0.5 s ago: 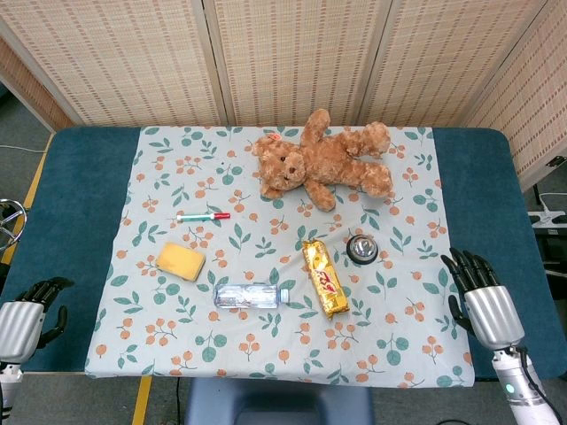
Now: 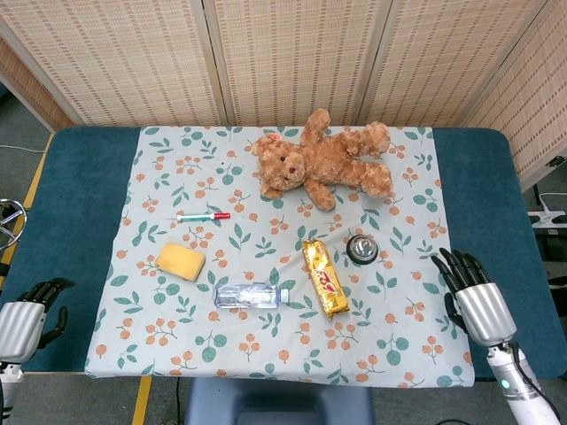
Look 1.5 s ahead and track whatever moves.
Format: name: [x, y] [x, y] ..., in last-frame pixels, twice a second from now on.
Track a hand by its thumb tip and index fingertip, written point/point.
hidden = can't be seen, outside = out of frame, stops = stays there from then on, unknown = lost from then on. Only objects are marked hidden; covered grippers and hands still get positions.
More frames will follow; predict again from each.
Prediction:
right robot hand: [447, 294]/[432, 257] [402, 269]/[379, 237] [350, 245]/[336, 227] [352, 247]/[339, 232]

